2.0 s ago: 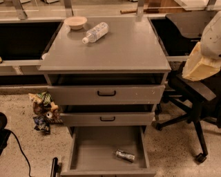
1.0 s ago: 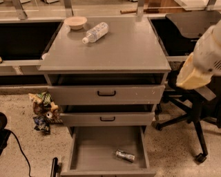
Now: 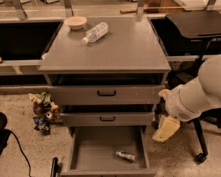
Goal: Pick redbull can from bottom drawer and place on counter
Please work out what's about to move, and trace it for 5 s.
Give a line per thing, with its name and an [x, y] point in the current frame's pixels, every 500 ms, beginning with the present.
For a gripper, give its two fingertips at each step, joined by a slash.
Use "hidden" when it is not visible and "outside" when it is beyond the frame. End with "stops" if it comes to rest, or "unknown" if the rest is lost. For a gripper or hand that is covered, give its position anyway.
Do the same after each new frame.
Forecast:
robot gripper: [159, 93]/[154, 139] [159, 97]/[154, 145] [156, 114]/[151, 161] [150, 128]/[144, 169] [148, 133]/[142, 172] [144, 134]/[140, 170] [141, 134]/[137, 167] [134, 137]/[131, 167] [132, 138]/[129, 167] [131, 139]/[127, 167] [130, 140]/[126, 167]

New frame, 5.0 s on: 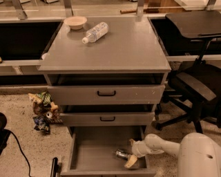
silver Red Bull can: [125, 156] [125, 156] [125, 155] [125, 154] [126, 151] [125, 147] [126, 145] [126, 141] [126, 138] [126, 135] [127, 130]
robot gripper: [130, 140]/[126, 167] [129, 142]/[125, 164] [127, 144]/[125, 161] [126, 147]/[124, 159] [126, 146]/[125, 156] [125, 142]/[125, 153] [126, 139]/[125, 150] [126, 135]/[127, 147] [126, 132]/[127, 144] [125, 128]/[128, 141] [125, 123]/[128, 136]

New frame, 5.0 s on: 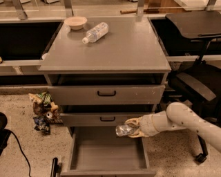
silver Red Bull can: [127, 130] [127, 121] [129, 115] [132, 106] [138, 90] [135, 85] [126, 68] [120, 49] [116, 43] [112, 43] [108, 44]
robot gripper: [125, 123]/[128, 136] [126, 113]/[131, 127] [128, 106]/[134, 122] [131, 97]/[138, 113] [137, 80]/[145, 96] [134, 75]/[142, 91] [125, 58]/[132, 74] [119, 38]/[127, 55] [115, 33]/[123, 48] [111, 35]/[118, 49] [108, 37]/[113, 50]

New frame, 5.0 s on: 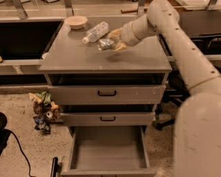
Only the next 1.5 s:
silver Red Bull can: [108, 44] [107, 42] [105, 41] [104, 40]
robot gripper: [108, 37]/[113, 50] [107, 35]/[112, 48] [106, 34]/[110, 47] [105, 32]/[109, 46]

